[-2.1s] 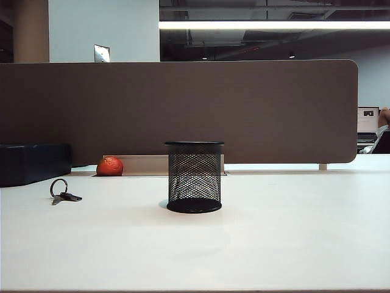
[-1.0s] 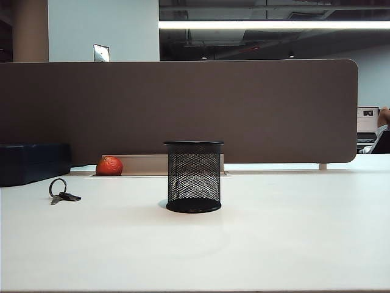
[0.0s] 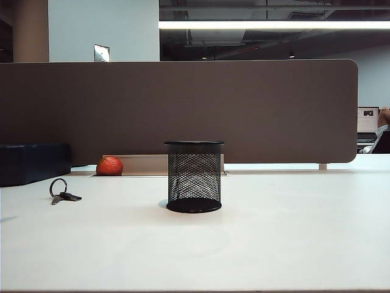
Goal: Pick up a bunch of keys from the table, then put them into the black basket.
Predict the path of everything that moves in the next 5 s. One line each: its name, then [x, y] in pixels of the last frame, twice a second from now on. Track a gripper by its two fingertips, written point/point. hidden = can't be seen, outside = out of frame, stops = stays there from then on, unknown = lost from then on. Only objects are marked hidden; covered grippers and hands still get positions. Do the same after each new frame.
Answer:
bunch of keys on a ring: [64, 193] [64, 193] [64, 193] [64, 193] [64, 193] [64, 193] [64, 193] [67, 193] [76, 194] [91, 174] [119, 106]
robot's left gripper: [1, 5]/outside [46, 112]/[89, 82] [46, 178]/[93, 148] [39, 179]/[85, 157] [38, 196]/[85, 173] [41, 200]/[87, 178] [43, 201]/[89, 178] [48, 204]/[76, 191] [67, 202]/[71, 200] [74, 195]/[76, 193] [115, 105]/[117, 103]
robot's right gripper: outside outside outside outside outside outside outside outside/[385, 2] outside/[385, 1] outside/[385, 1] outside

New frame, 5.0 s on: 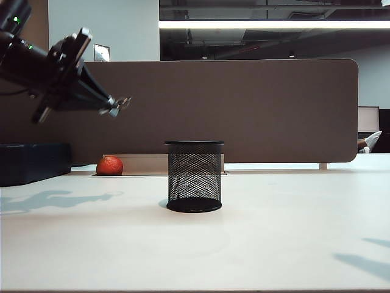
bunch of keys on a ring: [116, 107] [160, 96] [185, 117] [185, 124] [198, 195] [199, 200] stops
robot's left gripper: [113, 108]/[114, 106] [169, 80]/[171, 77] [185, 118]/[187, 116] [183, 125]/[184, 123] [182, 126]/[188, 119] [178, 76]/[180, 74] [90, 9]/[92, 8] outside outside outside outside

